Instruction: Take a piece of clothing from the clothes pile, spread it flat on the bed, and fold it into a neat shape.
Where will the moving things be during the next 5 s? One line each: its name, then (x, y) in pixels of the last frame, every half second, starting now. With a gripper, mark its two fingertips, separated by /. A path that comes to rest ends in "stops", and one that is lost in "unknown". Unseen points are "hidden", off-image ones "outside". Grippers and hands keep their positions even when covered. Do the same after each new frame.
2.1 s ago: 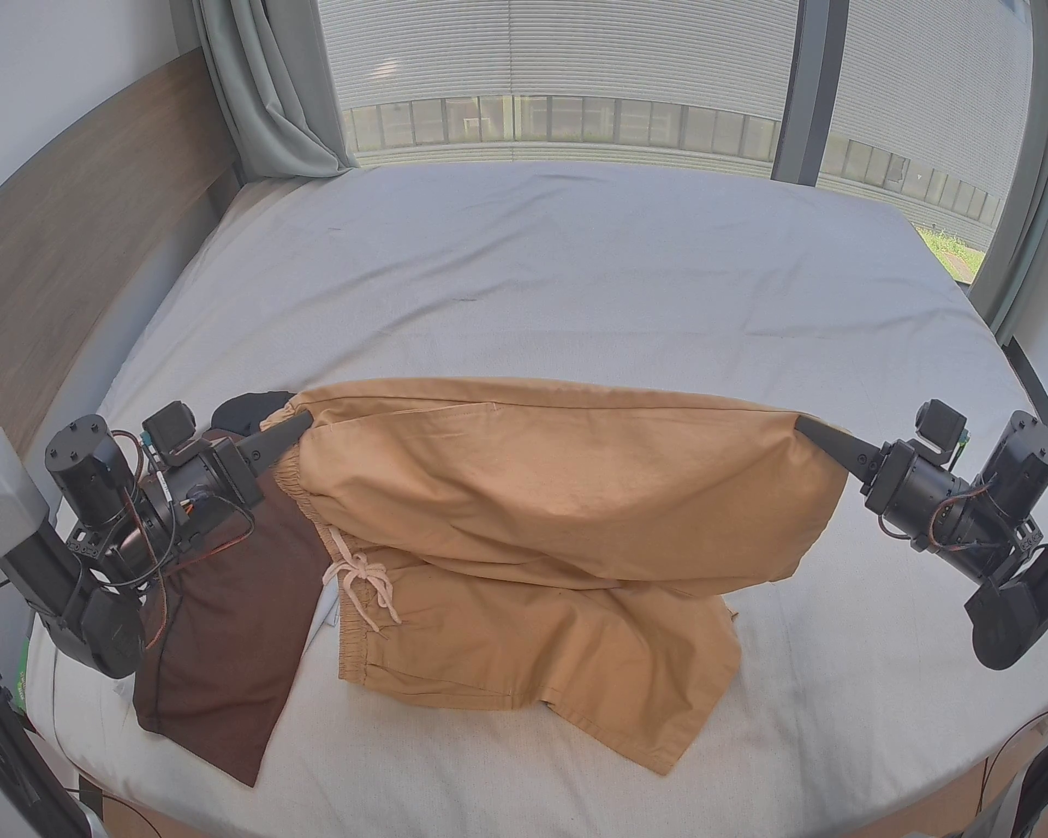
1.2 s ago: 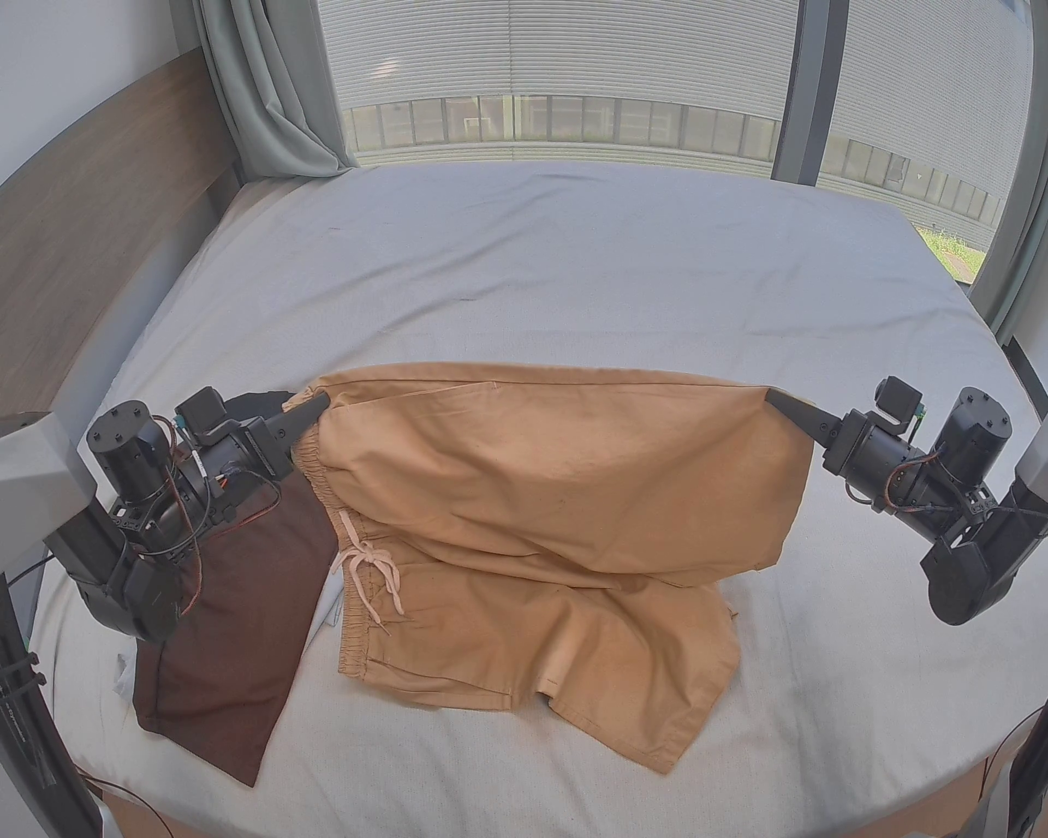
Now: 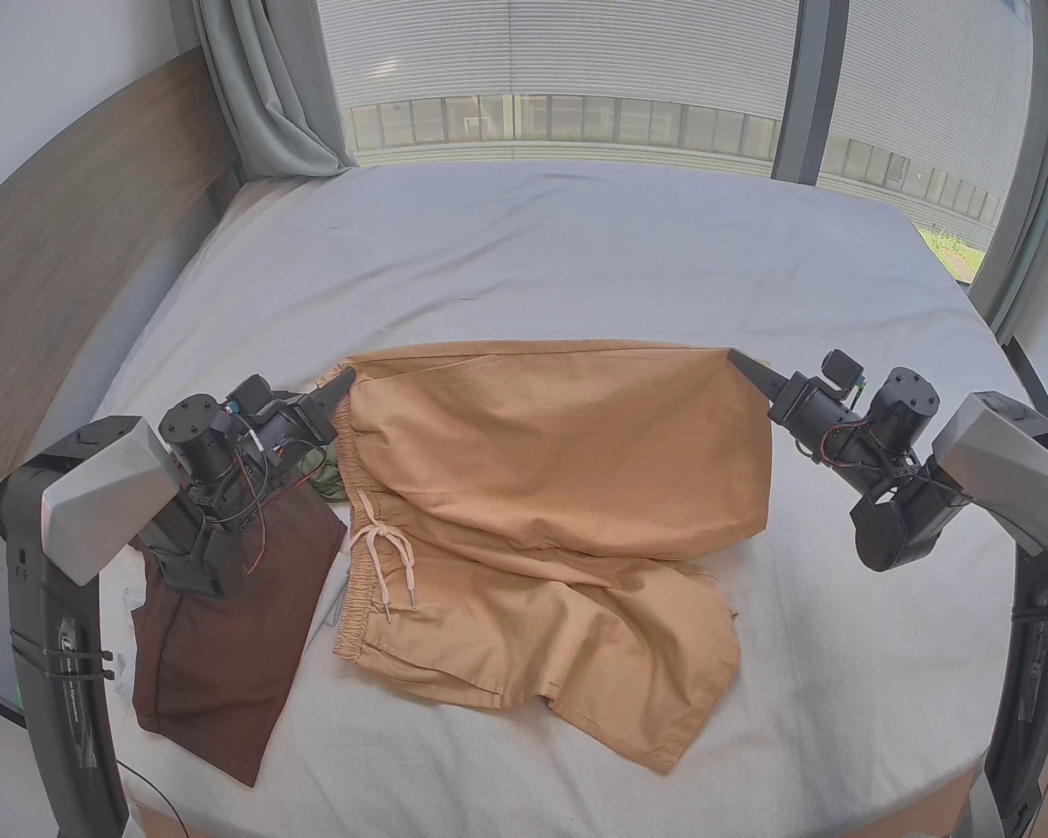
tan drawstring shorts: (552, 522) (549, 529) (544, 543) (542, 552) stops
robot's left gripper: (349, 376)/(351, 376) (357, 385)/(359, 384) (354, 388)/(369, 381) (352, 420)/(386, 399) (325, 450)/(360, 432) (274, 507)/(291, 527) (264, 527)/(287, 564) (252, 525)/(299, 567) (268, 543)/(319, 582) stops
robot's right gripper: (733, 352)/(734, 353) (715, 359)/(716, 360) (706, 366)/(712, 369) (703, 388)/(730, 401) (706, 420)/(738, 426) (711, 477)/(744, 463) (724, 494)/(757, 477) (723, 522)/(756, 505) (725, 569)/(763, 561) (719, 624)/(762, 620) (710, 657)/(754, 655)

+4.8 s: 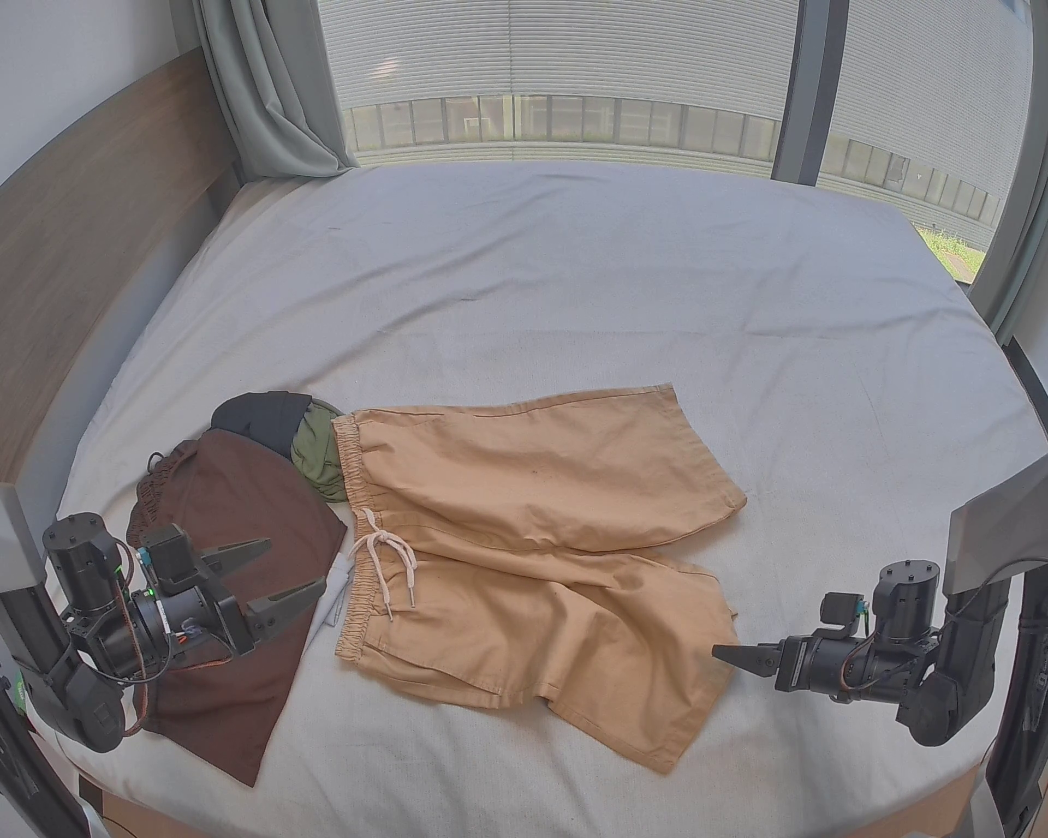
robot's left gripper: (271, 545)/(322, 584) (273, 549)/(324, 587) (275, 552)/(326, 591) (280, 558)/(331, 597) (282, 560)/(333, 599) (282, 561)/(333, 600) (282, 561)/(333, 600) (284, 561)/(335, 601) (289, 566)/(339, 605) (294, 565)/(341, 606) (297, 580)/(344, 620)
robot's right gripper: (715, 647)/(759, 645) (694, 664)/(738, 663) (681, 637)/(723, 642) (706, 589)/(744, 601) (715, 577)/(751, 591) (717, 580)/(754, 597) (735, 580)/(736, 580) (737, 540)/(739, 541) (738, 526)/(740, 527) (719, 518)/(759, 531) (721, 547)/(767, 538)

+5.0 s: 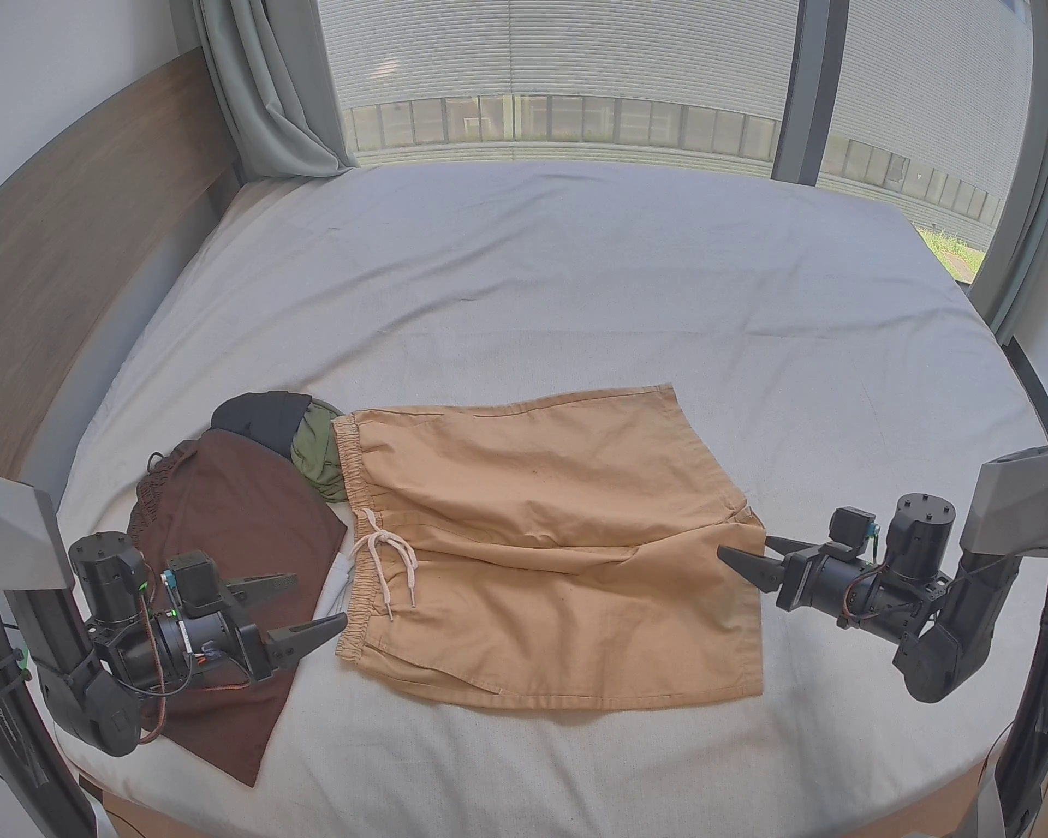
robot's left gripper: (297, 580)/(344, 620) (304, 599)/(349, 636) (311, 625)/(355, 654) (322, 642)/(363, 654) (340, 654)/(383, 656) (356, 646)/(384, 642) (370, 646)/(374, 645) stops
robot's right gripper: (721, 547)/(767, 538) (695, 587)/(741, 565) (694, 589)/(739, 567) (693, 589)/(739, 566) (692, 588)/(738, 566) (692, 589)/(738, 567) (702, 630)/(749, 609) (722, 658)/(769, 643) (724, 676)/(771, 662) (712, 685)/(759, 673) (731, 675)/(734, 674)

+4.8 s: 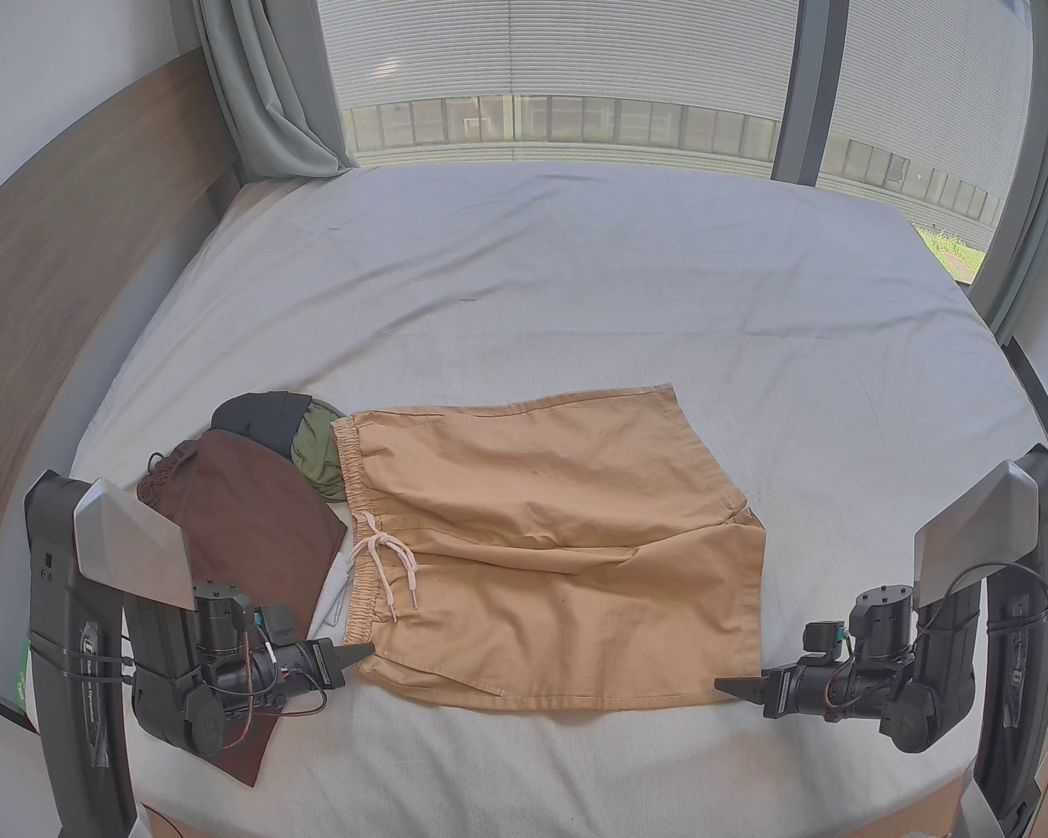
tan drawstring shorts: (553, 552) (553, 556) (553, 561) (551, 569) (549, 576) (546, 584) (545, 588) (545, 585) (545, 577) (543, 565) (539, 548)
robot's left gripper: (369, 650)/(373, 650) (369, 652)/(373, 651) (360, 677)/(364, 677) (353, 687)/(357, 687) (351, 695)/(354, 695) (345, 711)/(349, 712) (344, 719)/(347, 720) (344, 724)/(347, 726) (347, 700)/(351, 701) (351, 639)/(354, 640) (347, 602)/(351, 602)
robot's right gripper: (716, 680)/(748, 673) (732, 674)/(734, 673) (737, 690)/(740, 689) (744, 710)/(747, 709) (745, 705)/(748, 704) (743, 705)/(746, 704) (748, 715)/(750, 713) (748, 703)/(751, 701) (748, 680)/(750, 678) (746, 625)/(748, 624) (749, 602)/(752, 601)

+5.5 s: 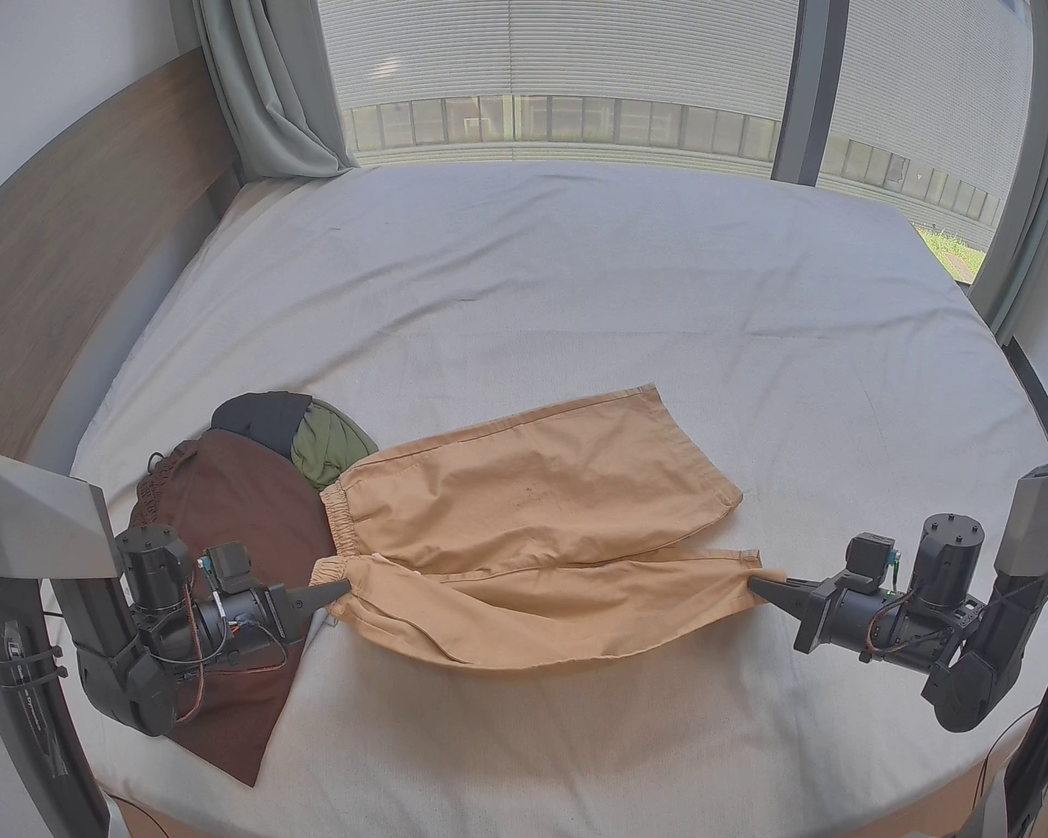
tan drawstring shorts: (537, 538) (535, 532) (537, 527) (541, 518) (546, 507) (547, 498) (545, 492) (545, 490) (545, 492) (542, 494) (535, 493)
robot's left gripper: (344, 586)/(347, 586) (343, 579)/(346, 579) (339, 567)/(342, 566) (338, 553)/(341, 552) (333, 539)/(336, 538) (327, 521)/(330, 519) (321, 503)/(325, 501) (324, 495)/(327, 493) (338, 504)/(341, 502) (342, 504)/(345, 501) (316, 493)/(353, 463)
robot's right gripper: (751, 579)/(754, 577) (754, 554)/(757, 553) (755, 542)/(758, 541) (751, 499)/(753, 498) (741, 448)/(744, 447) (723, 397)/(725, 397) (710, 369)/(713, 370) (695, 364)/(698, 364) (682, 367)/(685, 367) (673, 373)/(678, 374) (652, 379)/(699, 382)

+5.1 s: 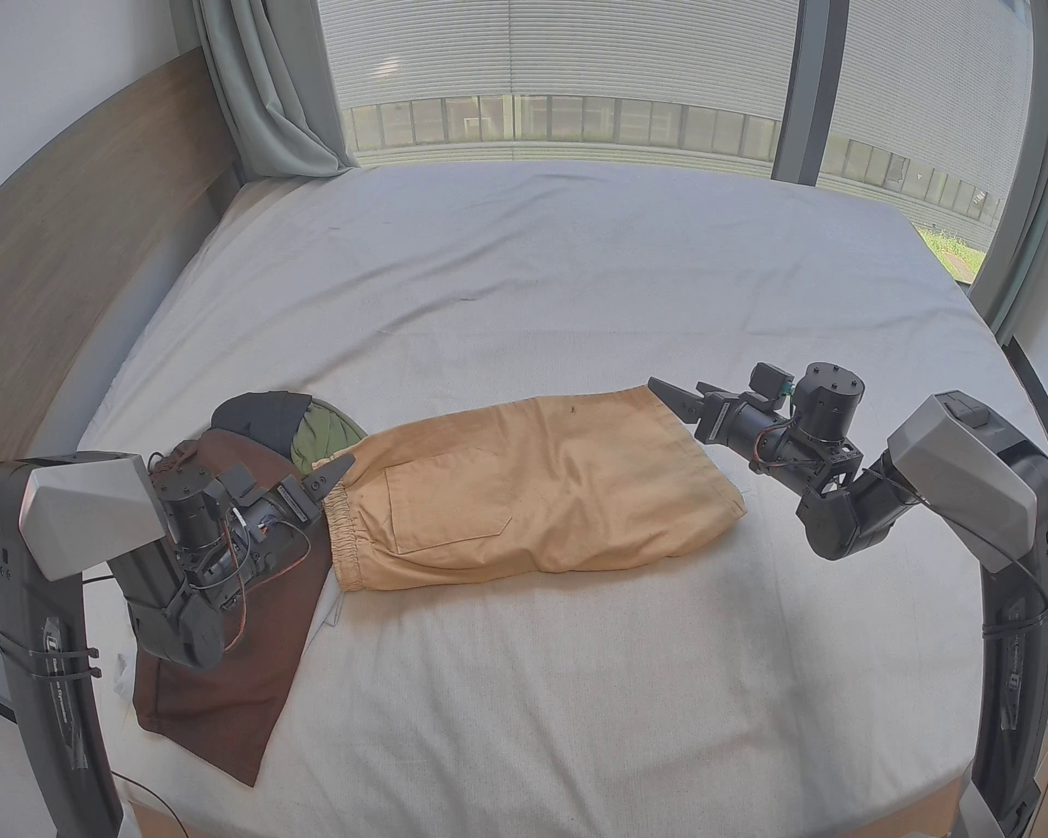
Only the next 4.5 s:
robot's left gripper: (314, 491)/(352, 461) (313, 486)/(352, 456) (323, 489)/(361, 462) (324, 509)/(373, 500) (325, 516)/(375, 510) stops
robot's right gripper: (653, 380)/(699, 384) (670, 405)/(715, 410) (676, 453)/(718, 461) (655, 507)/(700, 511) (646, 543)/(692, 547) (637, 554)/(682, 558) (621, 536)/(660, 552) (599, 530)/(638, 547) (594, 527)/(633, 545) (616, 529)/(618, 530)

